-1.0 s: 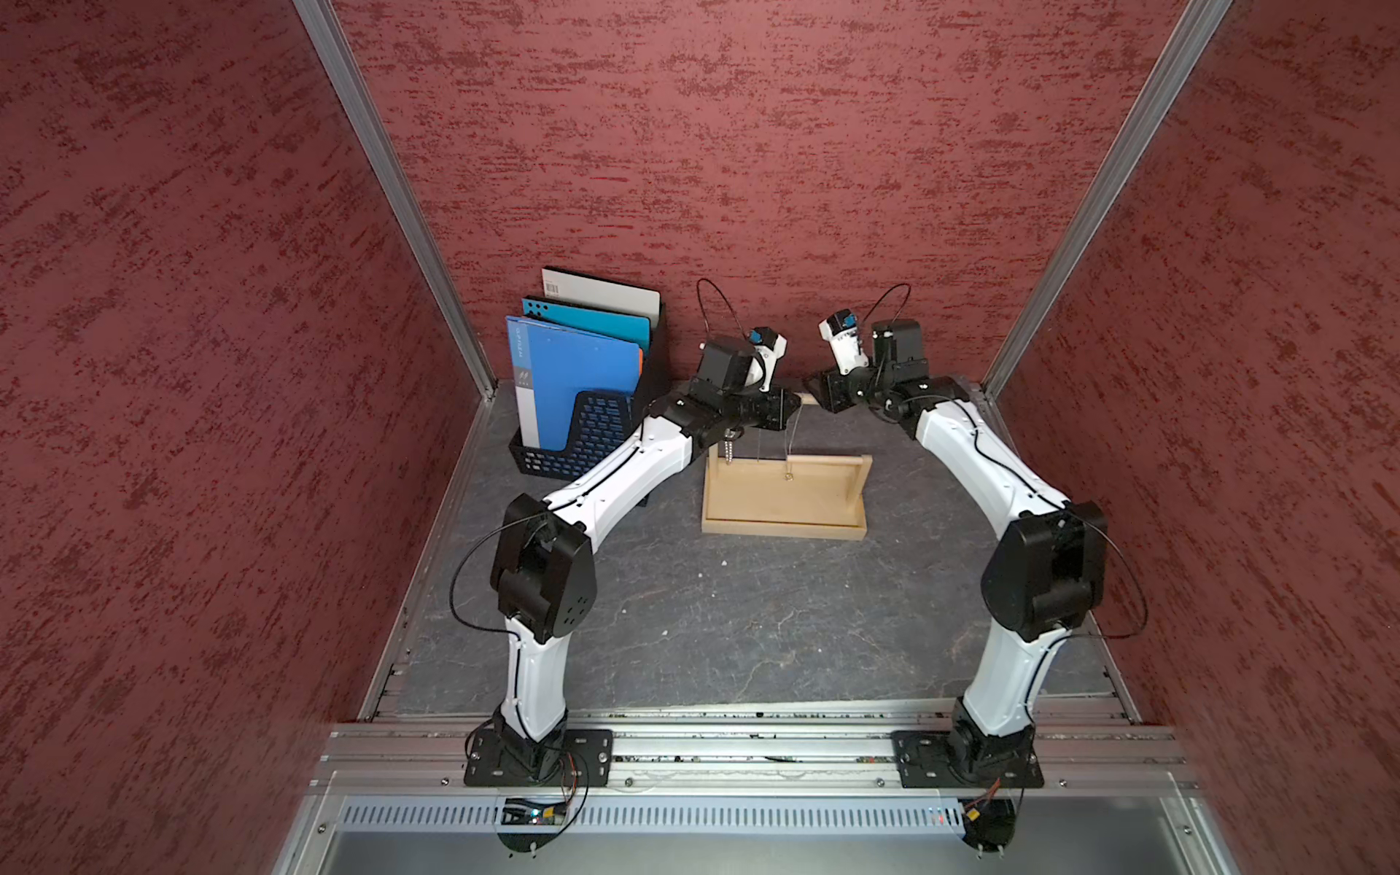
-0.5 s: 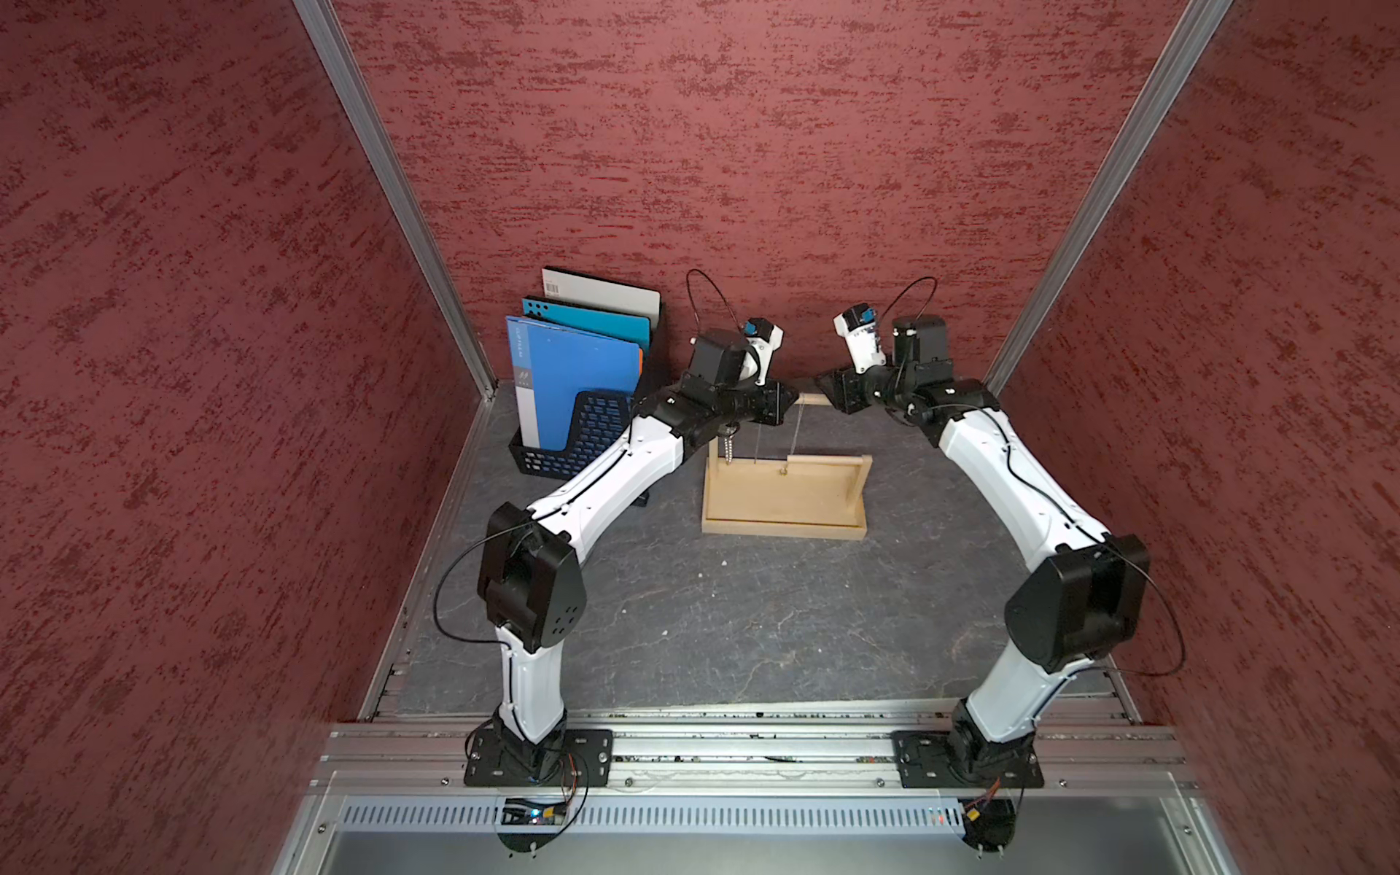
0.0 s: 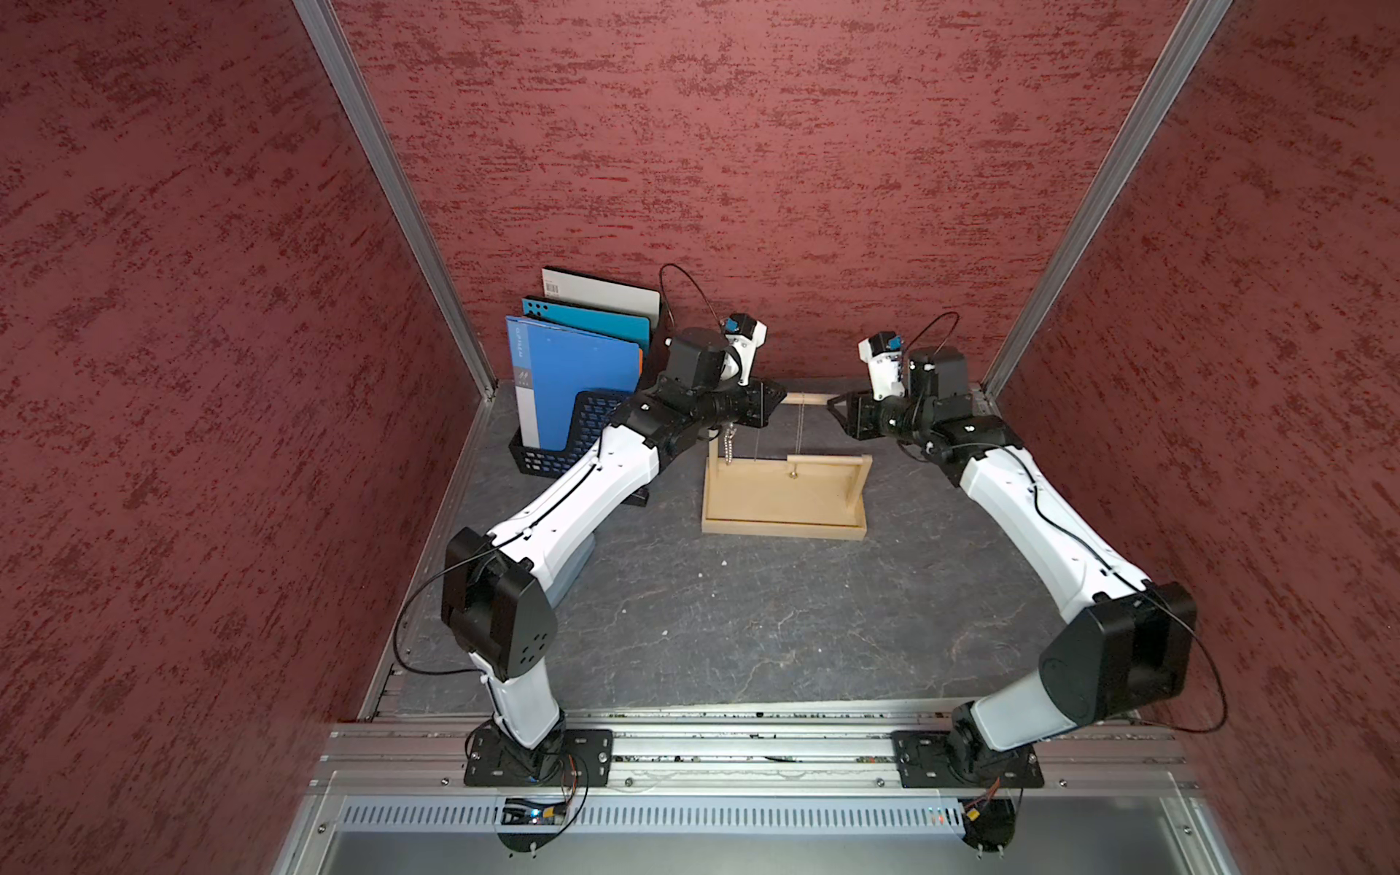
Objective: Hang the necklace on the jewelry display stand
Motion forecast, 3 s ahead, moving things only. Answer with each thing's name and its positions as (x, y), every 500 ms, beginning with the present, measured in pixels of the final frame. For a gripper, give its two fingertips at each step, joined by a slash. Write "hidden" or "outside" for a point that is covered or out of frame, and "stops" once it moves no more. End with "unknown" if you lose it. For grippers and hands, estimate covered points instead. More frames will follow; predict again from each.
robot's left gripper: (778, 389)/(784, 390) (635, 403)/(686, 407) (532, 523)/(587, 519) (536, 505)/(588, 504) (558, 491)/(607, 494) stops
robot's right gripper: (828, 404)/(847, 401) (899, 437)/(958, 442) (910, 513)/(967, 524) (911, 491)/(966, 500) (902, 488)/(954, 495) stops

